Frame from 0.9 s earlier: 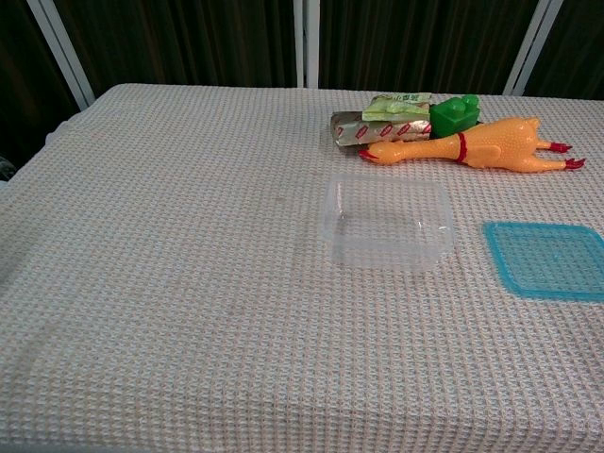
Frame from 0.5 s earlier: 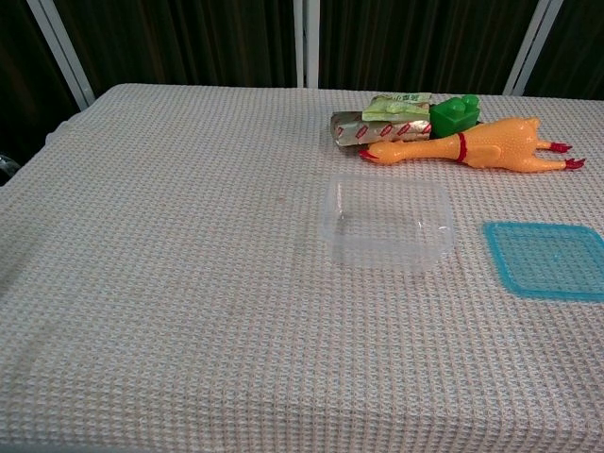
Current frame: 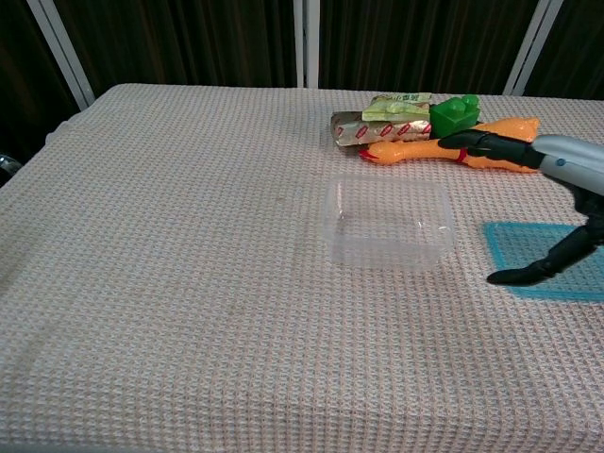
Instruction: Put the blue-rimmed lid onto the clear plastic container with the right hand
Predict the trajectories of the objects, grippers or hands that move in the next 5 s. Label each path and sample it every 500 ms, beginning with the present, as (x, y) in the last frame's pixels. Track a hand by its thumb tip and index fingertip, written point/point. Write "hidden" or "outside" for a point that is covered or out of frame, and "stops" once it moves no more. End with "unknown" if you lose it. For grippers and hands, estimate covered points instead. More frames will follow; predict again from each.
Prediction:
blue-rimmed lid: (555, 260) (555, 260) (555, 260) (555, 260) (555, 260) (567, 226) (527, 183) (426, 169) (385, 197) (389, 200) (391, 201)
right robot hand: (487, 279)/(438, 143) (436, 255)/(397, 139) (475, 259)/(433, 151) (599, 307)/(546, 214) (584, 308)/(538, 220) (595, 273)/(551, 186) (555, 230)/(506, 143) (452, 211)/(401, 130) (401, 237)/(364, 162) (404, 239)/(371, 166) (406, 239)/(373, 167)

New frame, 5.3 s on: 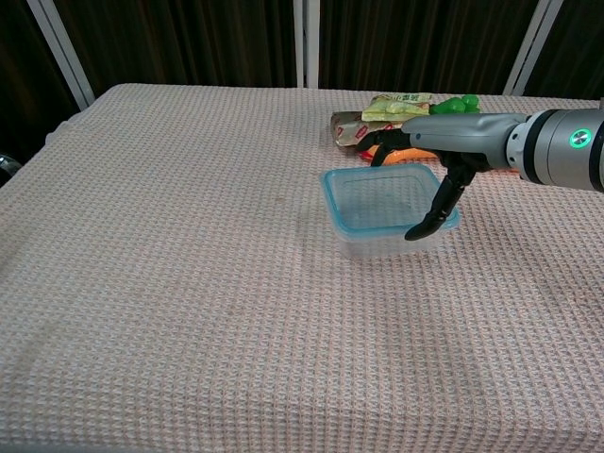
right robot hand: (405, 238)/(372, 167) (409, 242)/(359, 155) (413, 249)/(356, 156) (395, 268)/(337, 177) (378, 279)/(324, 192) (387, 285)/(330, 194) (427, 302)/(360, 206) (436, 327)/(365, 231) (445, 293)/(383, 202) (447, 251)/(402, 172) (438, 254)/(396, 176)

